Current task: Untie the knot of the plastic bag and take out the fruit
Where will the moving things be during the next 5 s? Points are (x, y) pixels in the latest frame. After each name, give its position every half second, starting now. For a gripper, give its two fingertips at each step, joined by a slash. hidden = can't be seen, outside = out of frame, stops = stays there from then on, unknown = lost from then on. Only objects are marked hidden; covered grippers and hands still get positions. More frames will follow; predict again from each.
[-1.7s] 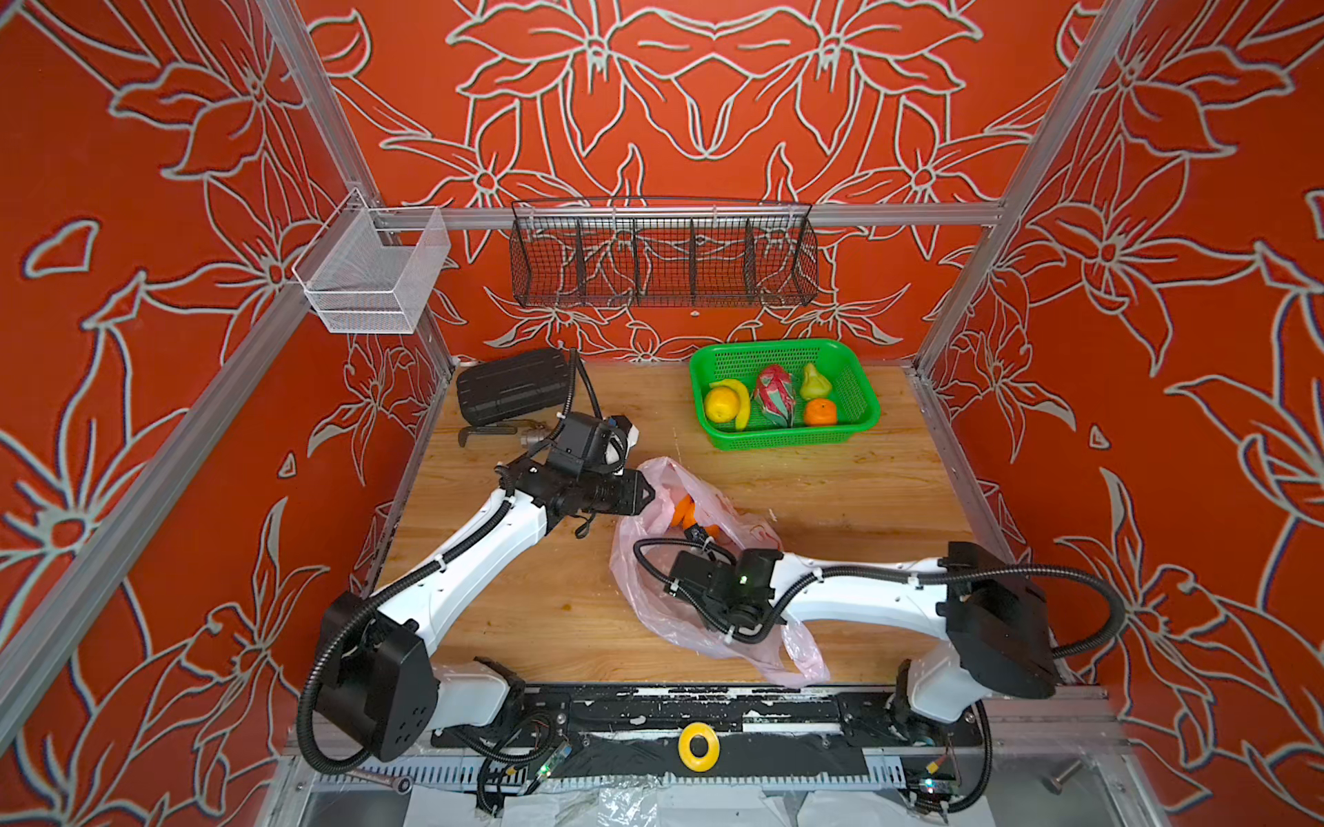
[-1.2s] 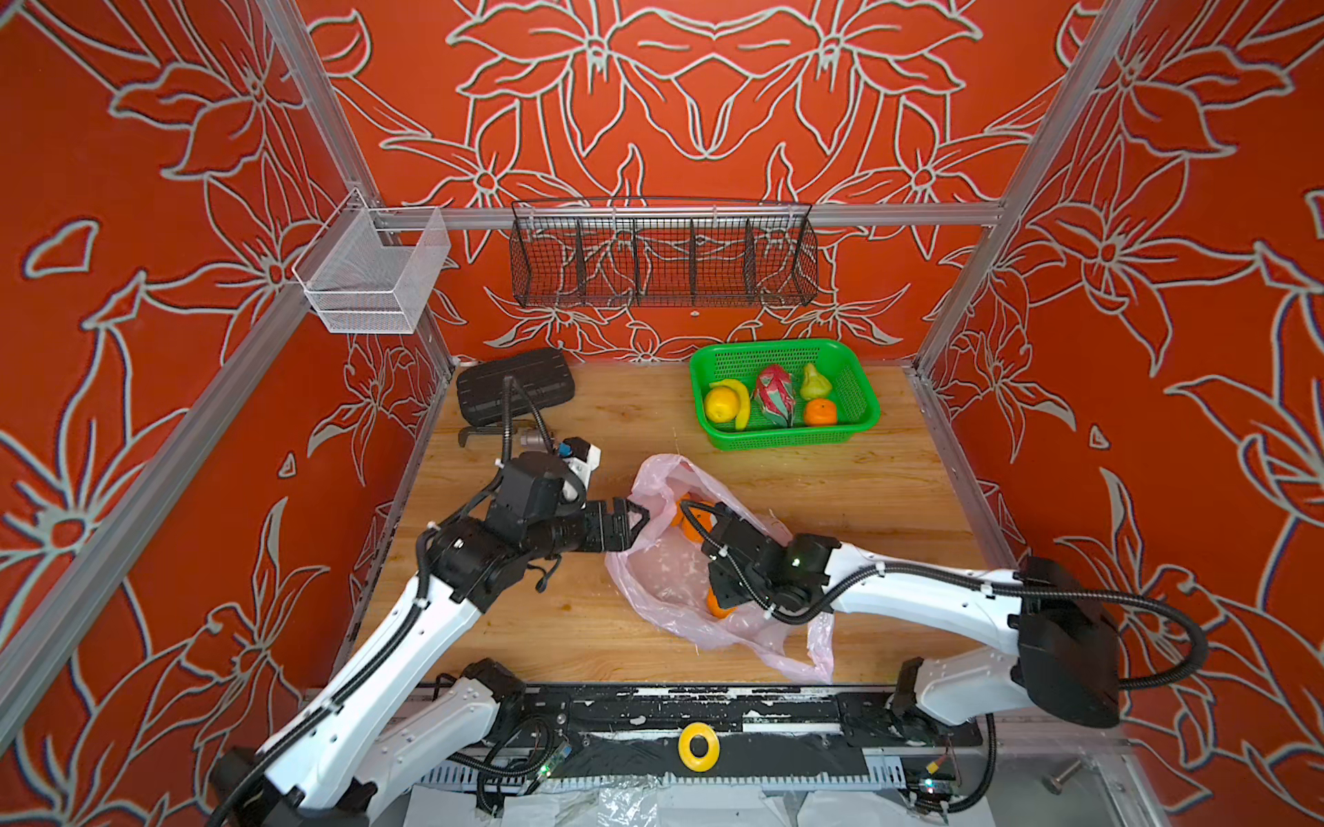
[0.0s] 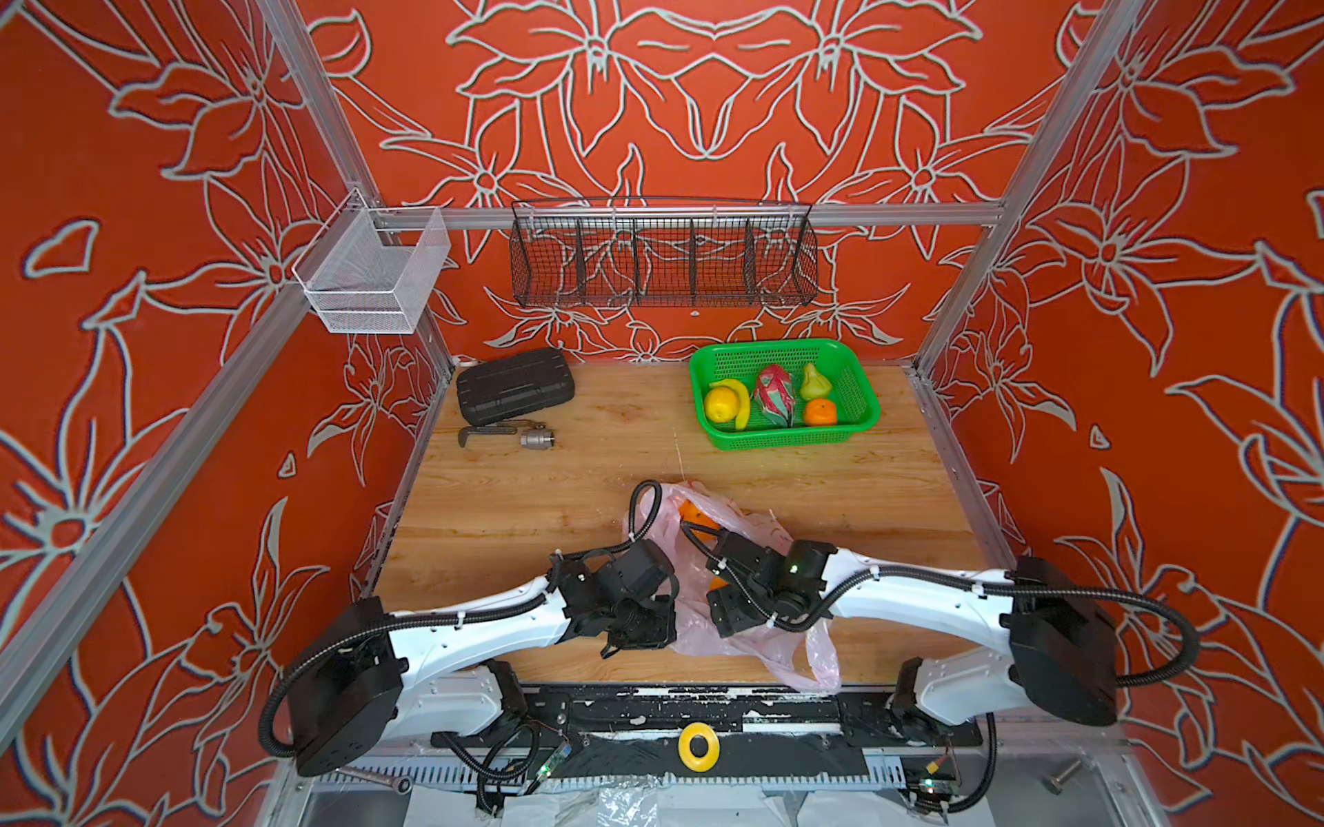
pink plastic bag: (737, 583) (728, 583) (724, 581) (726, 571) (729, 561) stops
orange: (720, 591) (723, 596) (722, 598) (724, 587) (727, 569) (732, 534) (739, 494) (753, 430) (787, 380) (764, 377) (731, 374)
left gripper: (674, 620)/(670, 639) (677, 619)/(672, 639) (679, 616)/(673, 636) (683, 608)/(678, 628) (690, 601)/(685, 622) (700, 596)/(693, 616) (701, 583)/(693, 605) (670, 544)/(660, 573) (675, 486)/(665, 514) (686, 470)/(677, 496) (689, 472)/(681, 497)
right gripper: (716, 618)/(710, 583) (705, 605)/(704, 571) (702, 599)/(700, 565) (705, 595)/(701, 561) (714, 577)/(707, 543) (730, 554)/(718, 518) (745, 522)/(729, 485) (757, 455)/(745, 418) (784, 395)/(778, 366) (766, 385)/(756, 363) (735, 380)/(725, 360)

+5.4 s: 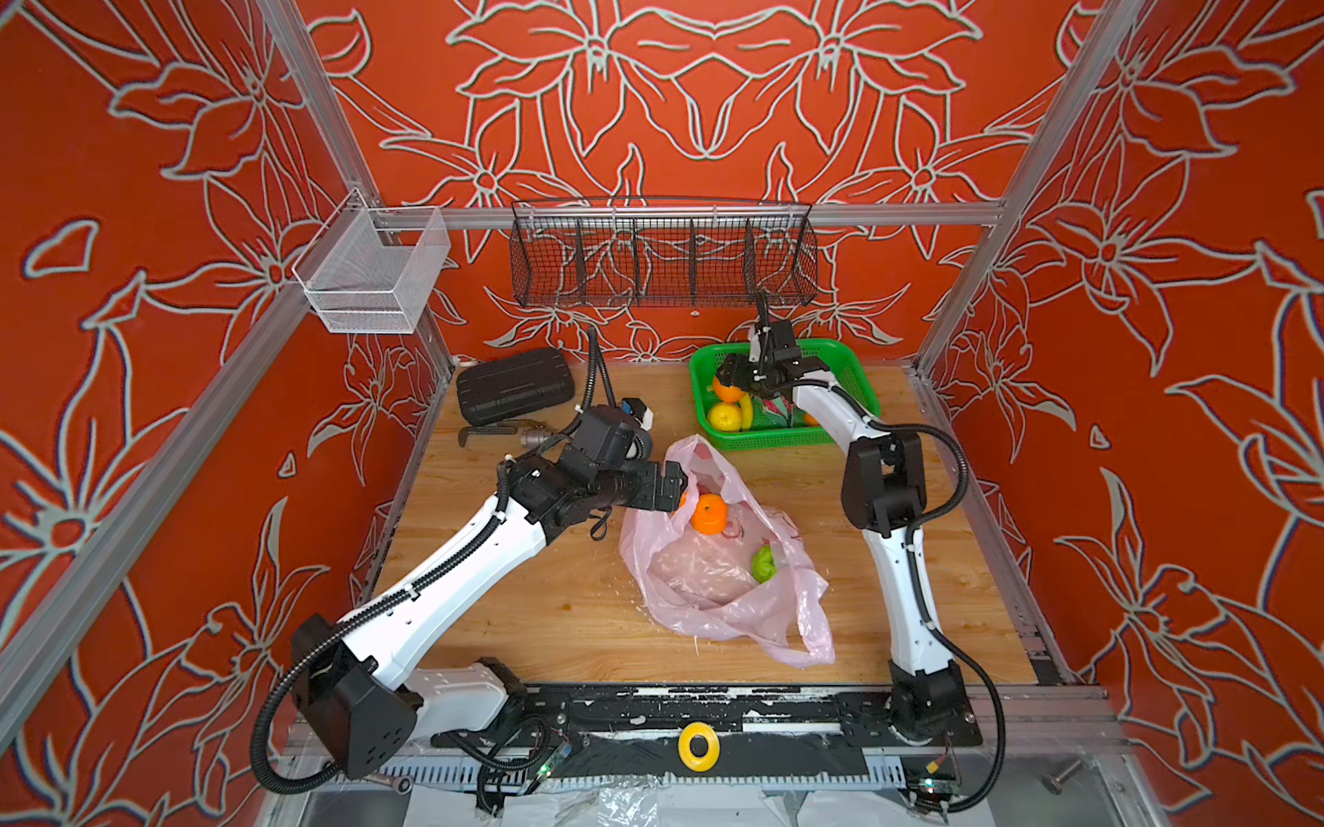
left gripper: (689, 476)/(681, 500) (683, 486)/(673, 510) (675, 492)/(668, 514) (672, 498)/(665, 518) (675, 504)/(667, 521) (678, 515)/(670, 526) (684, 520)/(675, 532) stops
right gripper: (730, 387)/(720, 370) (747, 404)/(736, 383) (769, 438)/(750, 410) (775, 489)/(747, 456) (746, 553)/(721, 521) (714, 580)/(717, 547) (721, 588)/(719, 554) (717, 564)/(709, 534) (724, 563)/(708, 529) (720, 576)/(710, 540) (724, 578)/(714, 546)

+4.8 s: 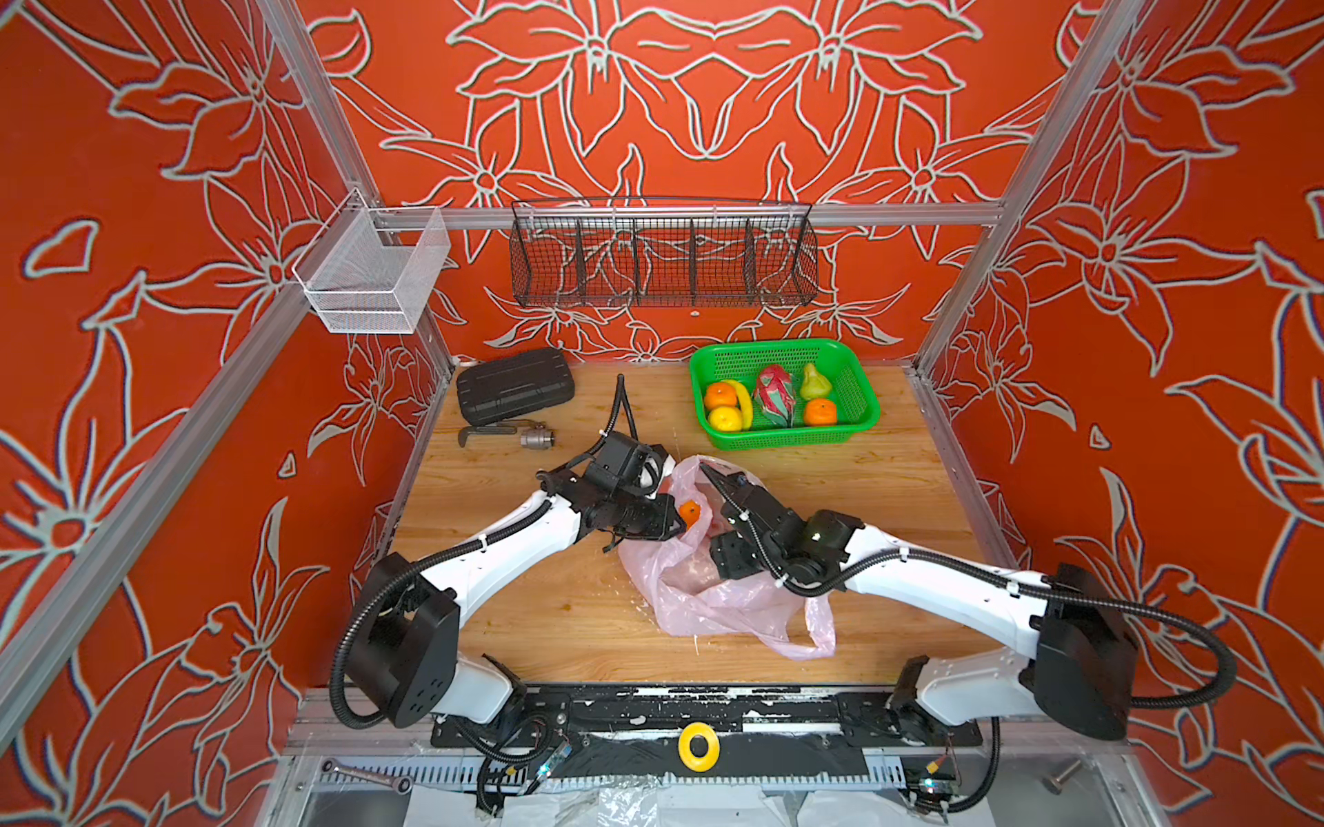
left gripper: (685, 523)/(676, 533) (685, 523)/(676, 533) (685, 524)/(676, 535) (676, 524)/(668, 535) (659, 518)/(646, 538) (683, 534)/(650, 570) (716, 548)/(683, 580) (733, 545)/(706, 575) (745, 543)/(715, 574) (745, 540)/(712, 569) (745, 538)/(710, 564)
right gripper: (722, 575)/(714, 544) (728, 585)/(716, 550) (723, 573)/(712, 540) (724, 557)/(713, 525) (732, 539)/(718, 509) (734, 535)/(718, 508) (738, 535)/(721, 509) (741, 535)/(725, 508) (742, 533)/(727, 506) (747, 531)/(729, 503) (753, 529)/(732, 500)

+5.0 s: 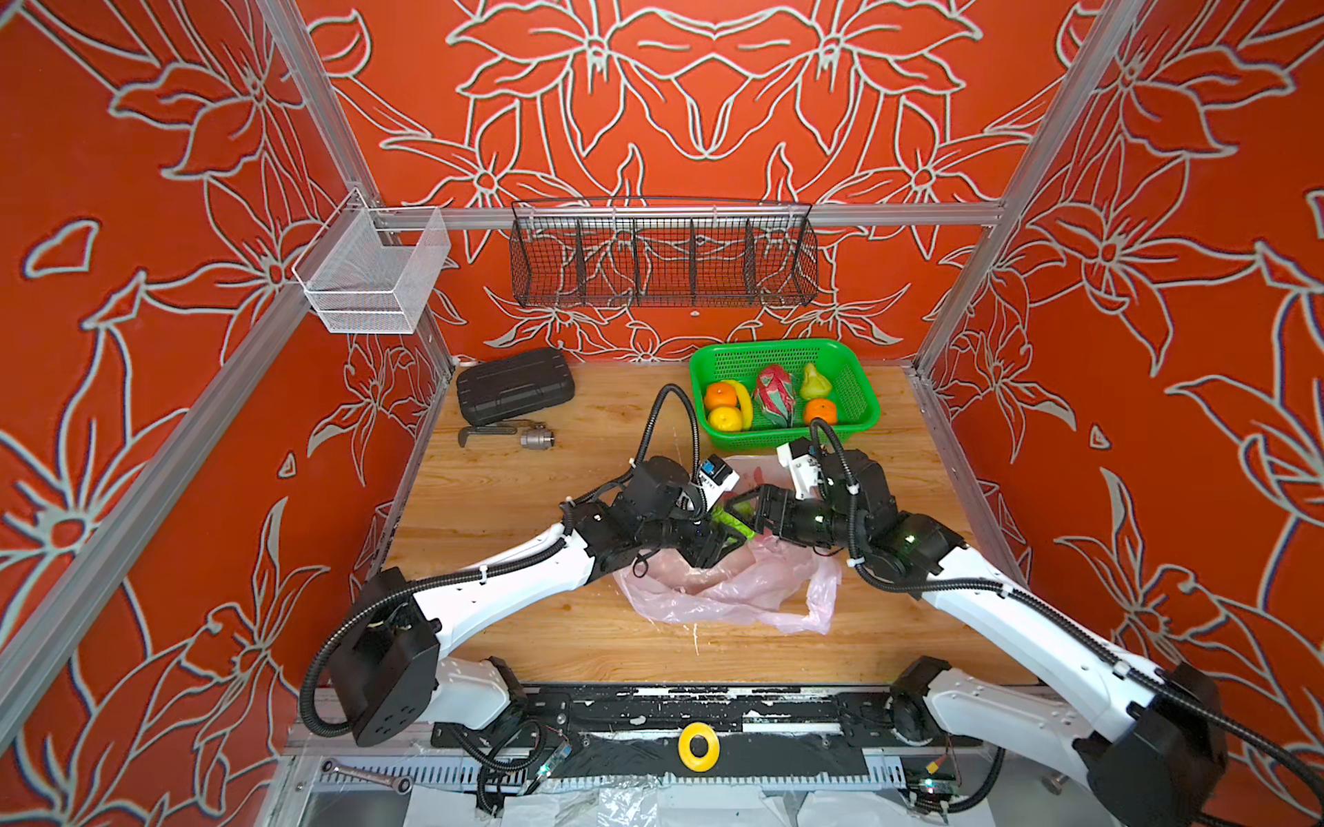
green fruit: (737, 519) (741, 505) (753, 493) (772, 443) (799, 392) (814, 384) stops
left gripper: (745, 538)/(710, 564) (745, 527)/(708, 556) (736, 510)/(700, 546) (727, 496)/(697, 534) (718, 493)/(696, 522) (707, 494)/(690, 517) (696, 500)/(681, 521) (685, 505)/(673, 527) (677, 510)/(666, 534) (668, 516)/(658, 539) (659, 512)/(650, 533)
right gripper: (753, 529)/(732, 500) (749, 523)/(728, 496) (769, 516)/(745, 486) (786, 470)/(763, 438) (800, 403)/(784, 376) (809, 380)/(797, 359) (810, 389)/(799, 367) (809, 400)/(798, 376) (801, 415)/(785, 387) (791, 440)/(768, 408) (754, 525)/(721, 494)

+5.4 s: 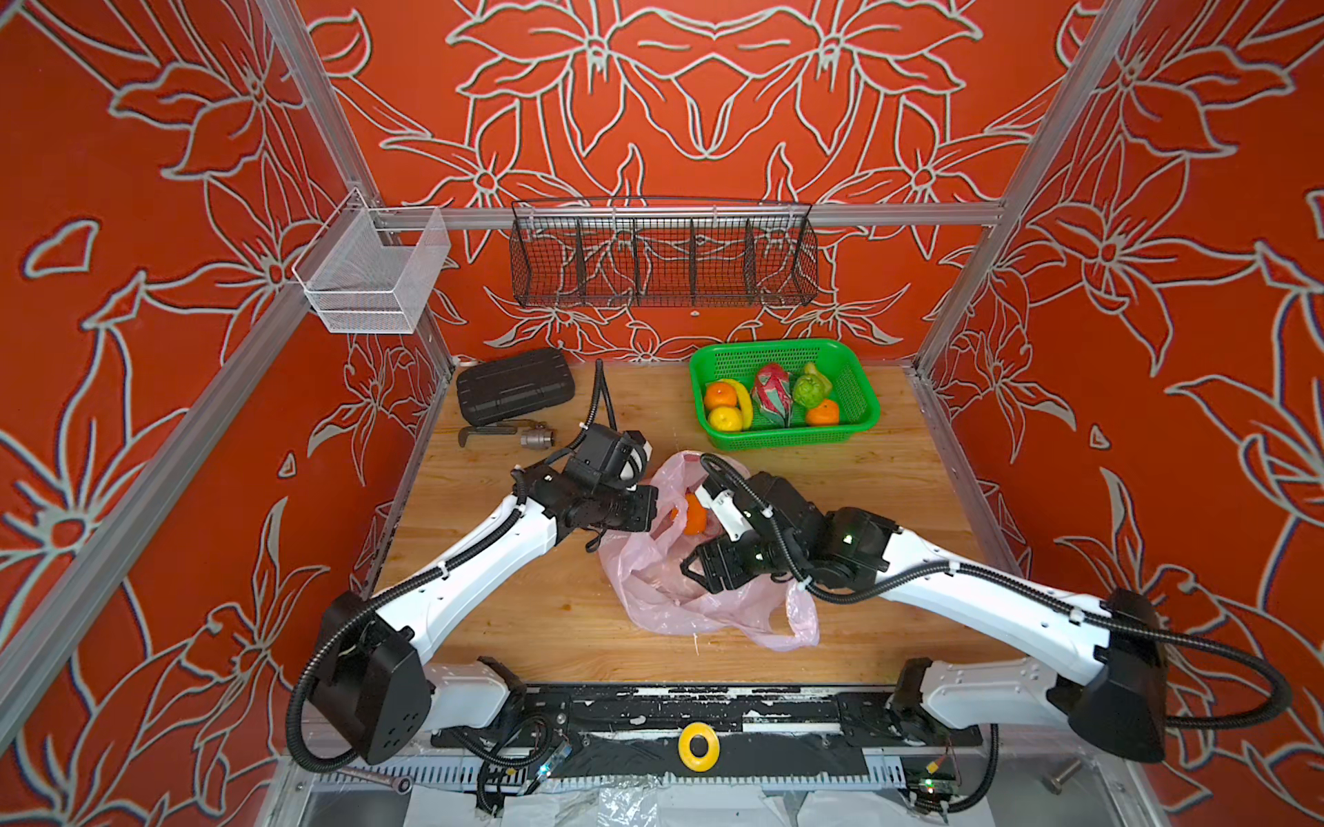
orange: (695, 515) (698, 516) (698, 522) hidden hidden (689, 509) (699, 520) (714, 514) (737, 465) (776, 385) (767, 375)
left gripper: (658, 498)/(652, 525) (661, 508)/(652, 527) (662, 514)/(651, 531) (656, 507)/(645, 526) (651, 506)/(640, 526) (648, 505)/(639, 526) (650, 503)/(641, 523) (659, 502)/(649, 521) (670, 489)/(657, 510) (679, 449)/(665, 475) (699, 447)/(684, 467)
right gripper: (708, 591)/(683, 564) (732, 631)/(715, 602) (712, 605)/(698, 574) (681, 569)/(676, 538) (673, 557)/(673, 526) (682, 557)/(676, 526) (703, 569)/(687, 538) (724, 568)/(699, 532) (744, 523)/(717, 482) (768, 434)/(754, 397) (762, 407)/(751, 381)

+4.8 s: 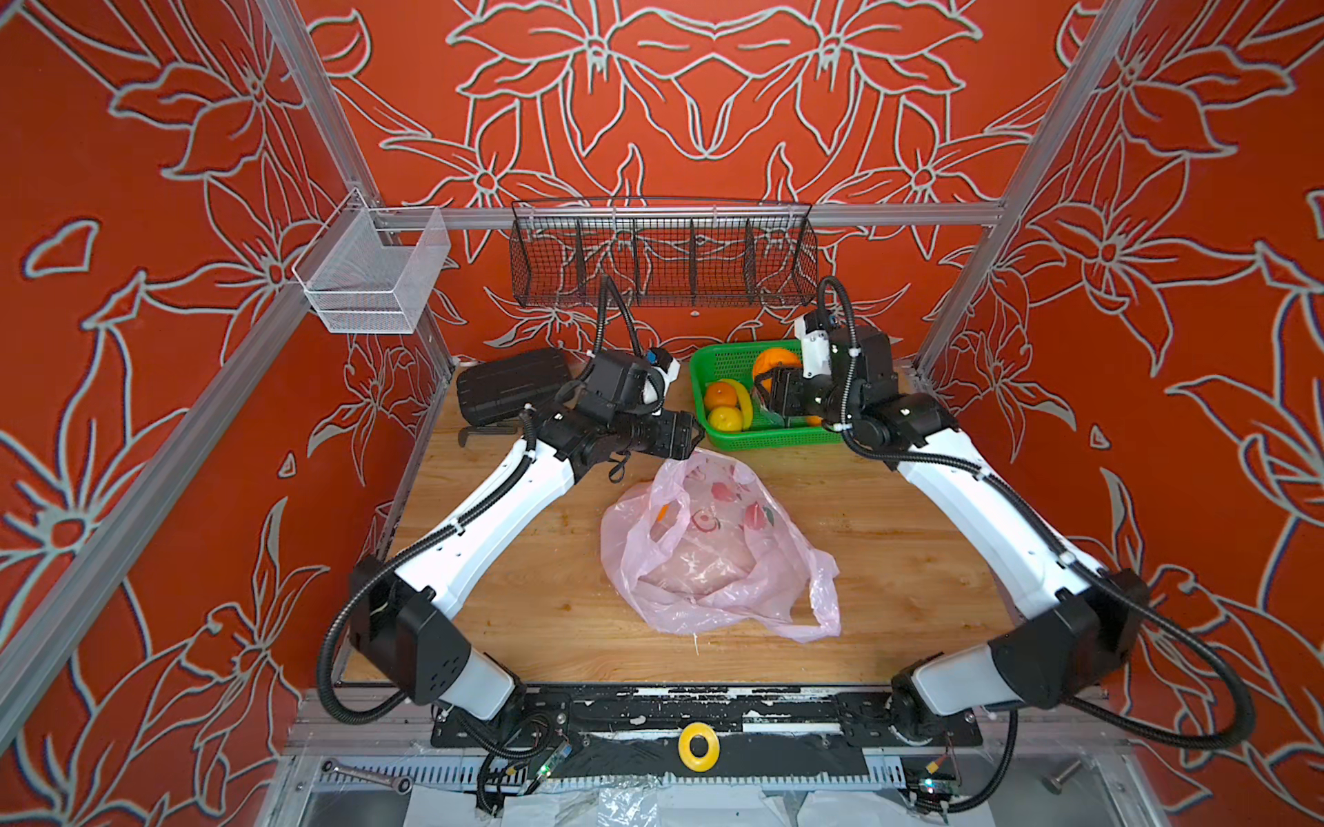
orange: (776, 370) (755, 382) (743, 378) (730, 372) stops
left gripper: (701, 430)/(687, 455) (695, 473)/(681, 486) (685, 507)/(672, 517) (688, 495)/(675, 514) (670, 509)/(658, 530) (661, 519)/(651, 539) (648, 513)/(641, 533) (642, 498)/(635, 523) (634, 494)/(626, 520) (624, 487)/(615, 510) (612, 476)/(600, 488)
right gripper: (770, 407)/(757, 378) (751, 407)/(741, 385) (739, 399)/(730, 376) (724, 393)/(718, 370) (728, 398)/(722, 373) (749, 411)/(736, 382) (724, 508)/(689, 476) (680, 578)/(650, 549) (666, 573)/(651, 544) (654, 562)/(649, 533) (643, 540)/(641, 511)

